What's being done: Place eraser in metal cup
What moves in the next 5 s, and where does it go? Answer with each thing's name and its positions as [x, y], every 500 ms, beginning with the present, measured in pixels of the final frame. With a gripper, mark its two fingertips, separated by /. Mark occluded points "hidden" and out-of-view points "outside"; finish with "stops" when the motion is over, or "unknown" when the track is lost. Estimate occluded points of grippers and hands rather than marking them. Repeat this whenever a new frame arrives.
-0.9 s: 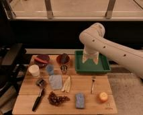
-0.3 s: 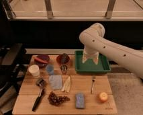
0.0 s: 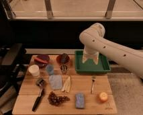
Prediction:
robot's right gripper: [98, 64]/[84, 63] [98, 64]/[84, 63] [98, 64]/[84, 63] [96, 61]/[82, 60] [83, 52]/[71, 52] [81, 51]/[69, 51] [79, 54]/[68, 53] [77, 55]/[67, 54] [75, 54]/[65, 53] [75, 54]/[64, 53] [70, 54]/[61, 53]

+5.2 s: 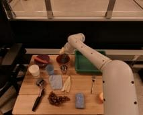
dark eraser: [64, 58] [64, 58] [64, 58] [64, 57] [64, 55] [64, 56] [65, 58] [64, 61] [65, 63] stops
robot's right gripper: [70, 55]/[61, 54] [69, 56]/[60, 55] [67, 56]/[62, 56] [65, 56]/[65, 56] [66, 52]/[65, 52] [68, 52]/[68, 51] [69, 56]/[68, 55] [69, 58]/[68, 57] [69, 60]/[68, 60] [69, 61]/[68, 60] [71, 63]/[66, 61]

